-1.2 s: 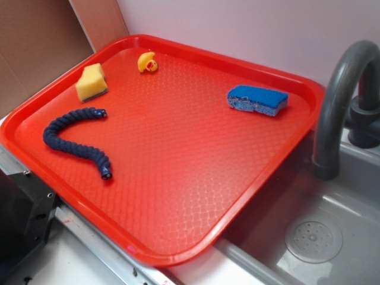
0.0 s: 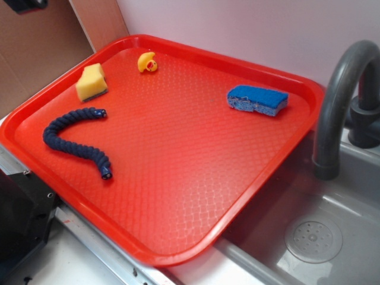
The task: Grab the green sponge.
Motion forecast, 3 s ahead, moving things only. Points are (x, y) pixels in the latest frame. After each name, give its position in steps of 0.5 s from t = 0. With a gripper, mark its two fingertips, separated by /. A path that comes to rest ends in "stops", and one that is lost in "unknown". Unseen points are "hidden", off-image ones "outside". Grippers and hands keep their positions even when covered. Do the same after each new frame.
yellow sponge with green scouring pad: (91, 83) (96, 82) (100, 81) (104, 80) (95, 69) (70, 38) (56, 5)
robot's right gripper: outside/(31, 6) (24, 39)/(64, 31) (66, 70)/(102, 66) (97, 90)/(130, 86) (96, 90)/(119, 88) (82, 46)/(103, 44) outside

